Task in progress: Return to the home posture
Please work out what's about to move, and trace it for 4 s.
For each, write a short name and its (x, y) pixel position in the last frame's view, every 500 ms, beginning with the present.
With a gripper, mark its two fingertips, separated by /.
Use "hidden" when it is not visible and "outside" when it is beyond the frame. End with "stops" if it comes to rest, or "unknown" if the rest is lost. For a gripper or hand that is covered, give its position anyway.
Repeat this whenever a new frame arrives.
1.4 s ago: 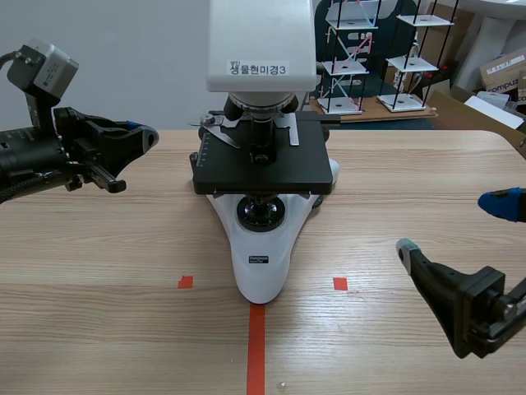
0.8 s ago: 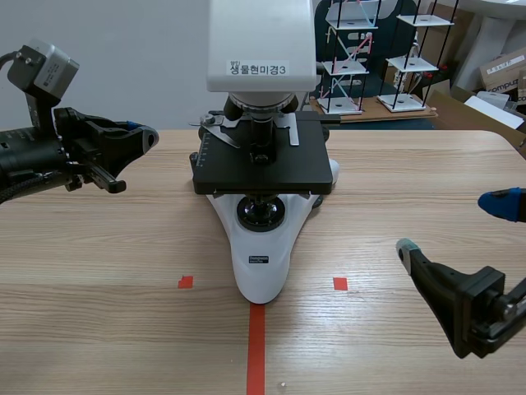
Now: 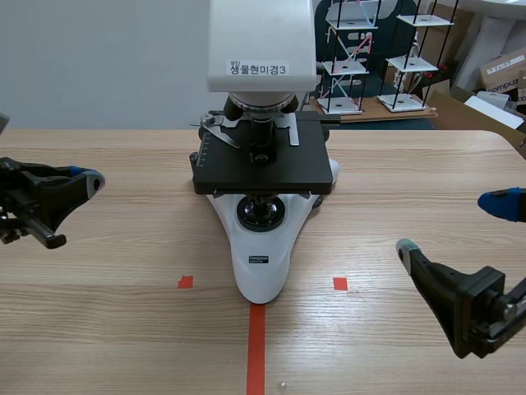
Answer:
left gripper: (95, 175)/(101, 179) (62, 195)/(82, 214) (58, 214)/(119, 269) (59, 208)/(129, 273) stops

